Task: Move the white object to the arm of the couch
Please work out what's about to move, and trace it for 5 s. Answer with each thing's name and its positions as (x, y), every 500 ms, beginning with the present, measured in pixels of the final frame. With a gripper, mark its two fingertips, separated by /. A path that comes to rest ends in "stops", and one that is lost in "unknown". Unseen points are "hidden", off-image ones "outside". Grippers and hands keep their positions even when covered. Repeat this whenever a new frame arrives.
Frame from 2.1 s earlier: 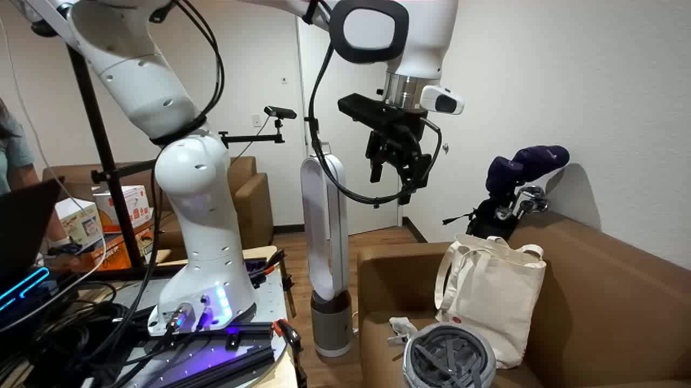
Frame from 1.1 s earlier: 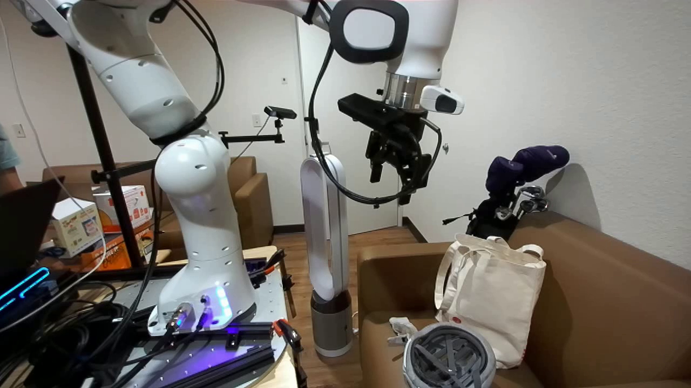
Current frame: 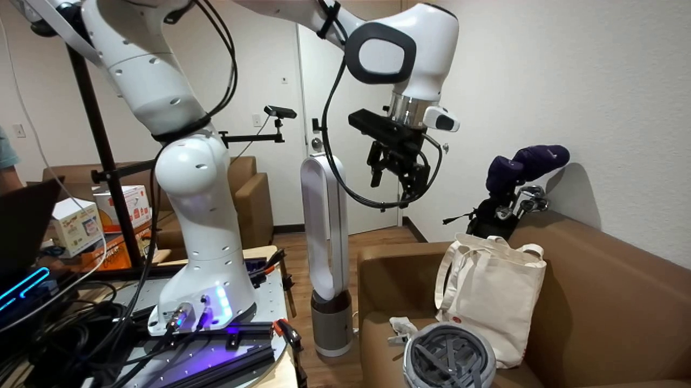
gripper: (401, 208)/(376, 189) (402, 238)/(381, 219) (401, 263)/(382, 243) (400, 268)/(385, 247) (410, 303)/(396, 284) (415, 314)/(400, 296) (409, 324)/(392, 308) (406, 326)/(384, 314) (407, 321)/(383, 313) (408, 328)/(384, 322) (408, 331)/(395, 329)

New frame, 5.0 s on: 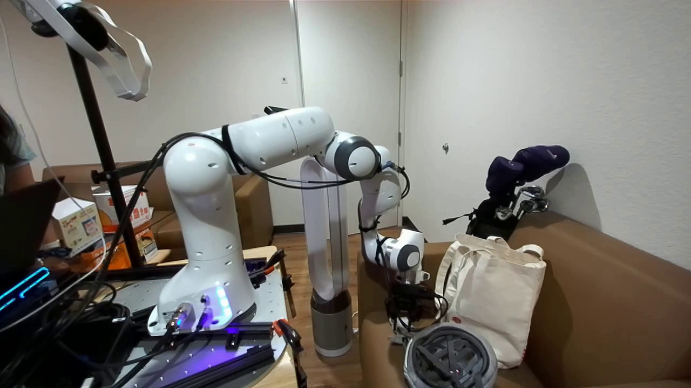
white glove: (404, 331) (403, 332) (404, 331) (405, 329) (405, 329) (405, 329) (405, 329) (405, 329) (405, 331) (408, 328) (412, 319)
gripper: (408, 331)/(395, 329) (403, 331)/(401, 330) (410, 314)/(408, 314) (414, 300)/(407, 299) (415, 303)/(399, 300) (419, 311)/(395, 306) (414, 319)/(390, 315) (413, 326)/(394, 322) (410, 325)/(401, 324) (409, 323)/(405, 322) (421, 300)/(418, 300)

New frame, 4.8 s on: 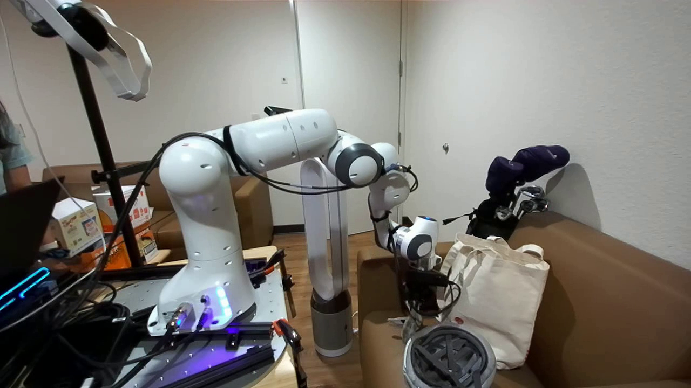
white glove: (410, 324) (415, 310) (419, 297) (420, 270) (407, 253) (393, 250) (376, 244) (373, 244) (380, 247) stops
gripper: (415, 311)/(411, 310) (427, 289)/(424, 288) (427, 289)/(423, 288) (434, 256)/(430, 255) (418, 238)/(415, 239) (411, 239)/(409, 239) (384, 240)/(382, 239) (381, 239)/(380, 238) (393, 245)/(391, 244) (397, 246)/(396, 244) (397, 250)/(392, 244)

